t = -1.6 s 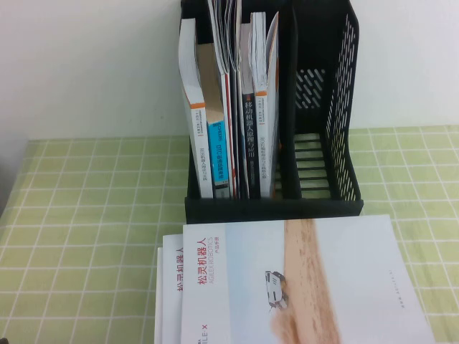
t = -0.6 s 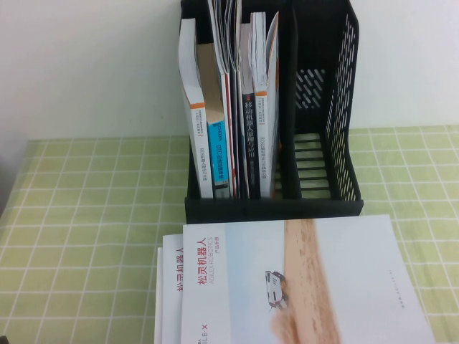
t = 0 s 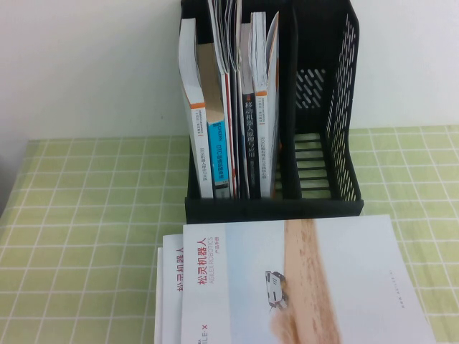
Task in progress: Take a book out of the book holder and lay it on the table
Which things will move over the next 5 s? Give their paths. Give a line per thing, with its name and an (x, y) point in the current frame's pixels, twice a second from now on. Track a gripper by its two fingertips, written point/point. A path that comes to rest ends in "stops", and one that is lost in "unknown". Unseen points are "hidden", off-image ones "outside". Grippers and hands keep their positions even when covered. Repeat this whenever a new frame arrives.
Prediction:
white and orange ROS2 book: (266, 106) (266, 106) (266, 106) (266, 106) (265, 106) (264, 106) (263, 106) (260, 106) (257, 106) (256, 106) (266, 105)
left gripper: outside outside outside outside outside outside (264, 49)/(261, 56) (254, 49)/(251, 57) (240, 47)/(237, 55) stops
right gripper: outside outside outside outside outside outside (298, 102)/(304, 93) (256, 113)/(277, 92) (245, 126)/(275, 106) (238, 114)/(269, 97) (250, 112)/(276, 98)

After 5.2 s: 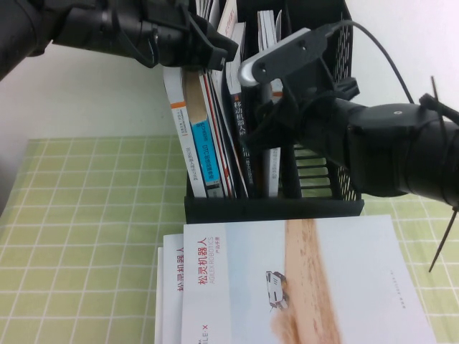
white and orange ROS2 book: (273, 105) (285, 112) (296, 118) (308, 125) (335, 178) (316, 277) (298, 309) (282, 312) (280, 315) stops
left gripper: (237, 46)/(235, 54) (219, 31)/(216, 39) (201, 16)/(198, 23) (183, 1)/(179, 7) (166, 1)/(163, 4) outside outside outside (124, 64)/(121, 86) (90, 199)/(92, 217) (54, 266)/(60, 279)
right gripper: (258, 113)/(281, 102) (285, 110)/(303, 100) (312, 107)/(326, 98) (339, 104)/(348, 97) (340, 166)/(348, 166) (297, 284)/(302, 289) (258, 319)/(266, 329) (218, 315)/(233, 330) (251, 333)/(276, 340) outside outside

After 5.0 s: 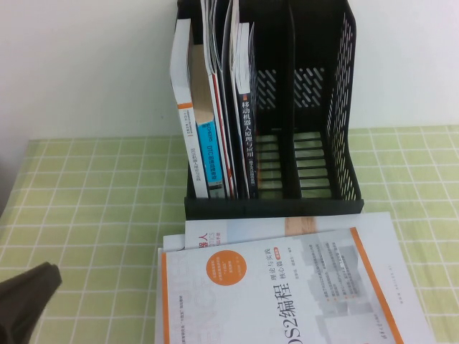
left gripper: (54, 266)/(60, 279) (54, 266)/(60, 279) (33, 292)/(40, 304) (16, 313)/(24, 324) outside outside outside outside outside outside outside

